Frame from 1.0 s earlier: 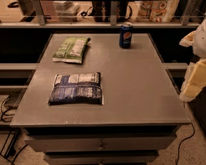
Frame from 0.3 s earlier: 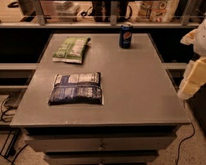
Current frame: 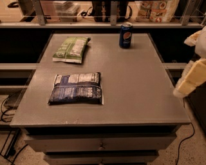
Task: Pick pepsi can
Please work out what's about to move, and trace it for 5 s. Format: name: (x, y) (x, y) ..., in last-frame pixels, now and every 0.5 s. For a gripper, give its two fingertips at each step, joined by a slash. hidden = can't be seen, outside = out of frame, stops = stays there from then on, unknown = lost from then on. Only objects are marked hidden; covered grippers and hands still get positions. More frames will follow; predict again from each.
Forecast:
robot gripper: (176, 94)/(185, 42) (164, 77)/(187, 34) (155, 64)/(183, 28) (148, 53)/(176, 22) (140, 49)/(168, 22) (127, 50)/(152, 26) (115, 47)/(138, 28) (112, 42)/(130, 26) (113, 37)/(124, 24) (115, 34)/(122, 25) (118, 32)/(123, 26)

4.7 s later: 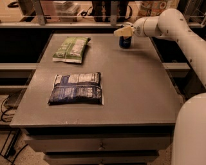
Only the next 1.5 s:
blue pepsi can: (126, 35) (127, 35) (127, 32) (131, 16)
robot gripper: (115, 33)/(122, 26) (119, 32)/(123, 26) (120, 29)/(124, 24) (123, 11)/(127, 7)

